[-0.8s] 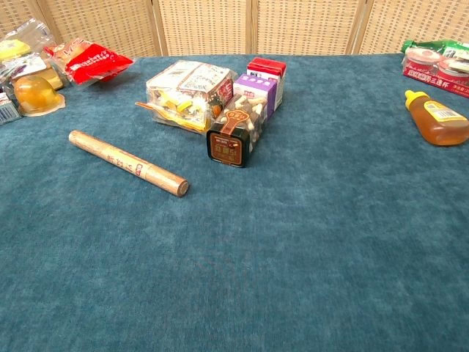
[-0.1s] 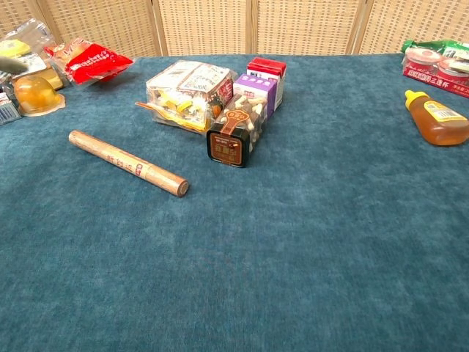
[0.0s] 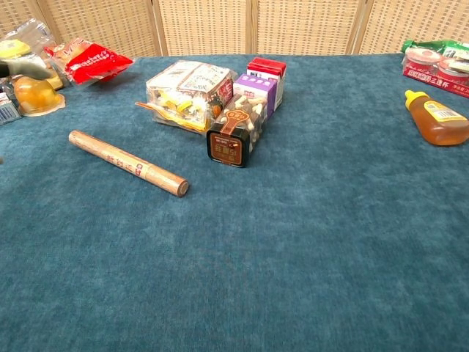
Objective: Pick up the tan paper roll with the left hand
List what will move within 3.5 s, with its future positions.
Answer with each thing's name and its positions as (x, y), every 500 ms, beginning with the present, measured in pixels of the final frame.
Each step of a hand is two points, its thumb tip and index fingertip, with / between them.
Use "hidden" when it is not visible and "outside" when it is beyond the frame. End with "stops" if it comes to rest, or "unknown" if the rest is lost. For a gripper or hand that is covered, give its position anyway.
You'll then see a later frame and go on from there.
tan paper roll: (127, 162) (127, 162) (127, 162) (127, 162) (128, 162) (112, 158) (89, 105) (74, 54)
five-fingered robot hand: (2, 161)/(51, 76) (59, 176)/(104, 110) (99, 187)/(136, 140) (111, 189)/(138, 154) (119, 182)/(146, 155) (117, 174)/(134, 152) (98, 120)/(106, 98) (82, 68)/(86, 46)

